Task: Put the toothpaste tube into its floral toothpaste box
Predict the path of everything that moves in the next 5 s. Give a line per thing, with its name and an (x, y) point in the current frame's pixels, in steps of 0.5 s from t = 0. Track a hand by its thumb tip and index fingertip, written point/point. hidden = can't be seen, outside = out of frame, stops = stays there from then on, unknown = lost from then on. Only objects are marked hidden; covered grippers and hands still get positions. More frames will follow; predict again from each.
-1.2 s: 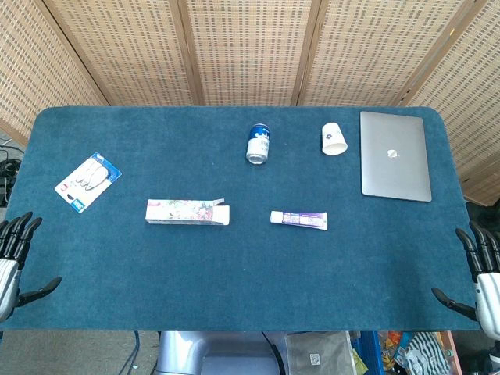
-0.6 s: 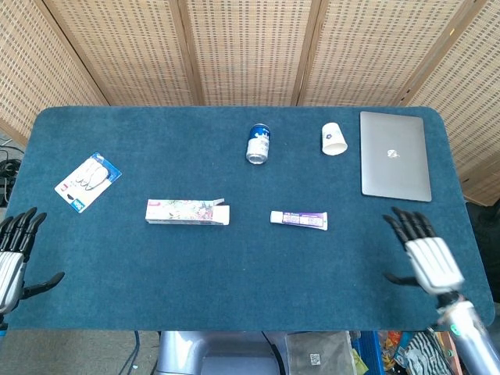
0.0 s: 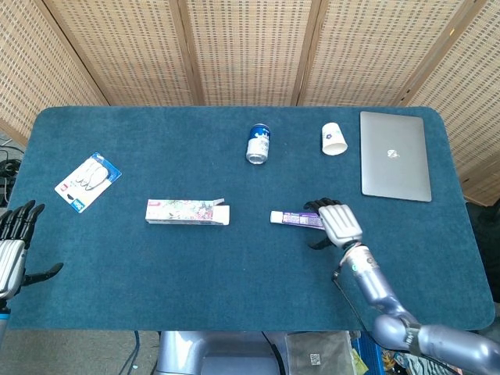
floral toothpaste box: (187, 212) (187, 212) (187, 212) (187, 212) (187, 212) (187, 212) (194, 208) (222, 199) (260, 192) (271, 192) (270, 191)
purple and white toothpaste tube: (299, 220) (299, 220) (300, 219) (305, 215) (321, 210) (342, 208) (349, 204) (345, 193) (329, 179) (322, 178) (321, 184)
left robot hand: (62, 264)/(44, 205) (62, 261)/(43, 202) (64, 260)/(45, 202) (79, 254)/(68, 195) (123, 239)/(128, 185) (171, 229)/(188, 186) (180, 222)/(188, 194) (206, 216)/(209, 187) (243, 212)/(246, 180) (254, 213)/(258, 180) (253, 211)/(258, 178)
right robot hand: (309, 245)/(304, 206) (300, 237)/(297, 205) (301, 230)/(300, 205) (309, 225)/(307, 205) (327, 221)/(325, 200) (348, 219)/(347, 197) (354, 213)/(352, 192) (352, 202)/(348, 180) (333, 188)/(325, 165) (319, 187)/(310, 167) (315, 193)/(305, 176)

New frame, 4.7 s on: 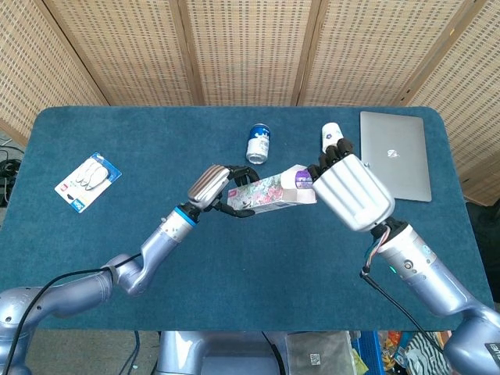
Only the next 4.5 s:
floral toothpaste box: (271, 192) (270, 190) (271, 192) (272, 193) (270, 191) (274, 195) (272, 192) (233, 191) (212, 198) (213, 212)
left robot hand: (254, 213)/(258, 180) (253, 209)/(258, 177) (256, 213)/(261, 179) (258, 215)/(263, 180) (256, 212)/(261, 177) (262, 216)/(268, 181) (256, 213)/(261, 178) (216, 209)/(223, 178) (197, 215)/(202, 187) (199, 225)/(212, 177)
right robot hand: (319, 188)/(309, 169) (312, 196)/(302, 180) (313, 194)/(300, 180) (317, 192)/(299, 179) (327, 197)/(292, 181) (325, 196)/(287, 181) (330, 183)/(302, 141) (391, 178)/(369, 114) (400, 216)/(386, 166) (402, 227)/(389, 176)

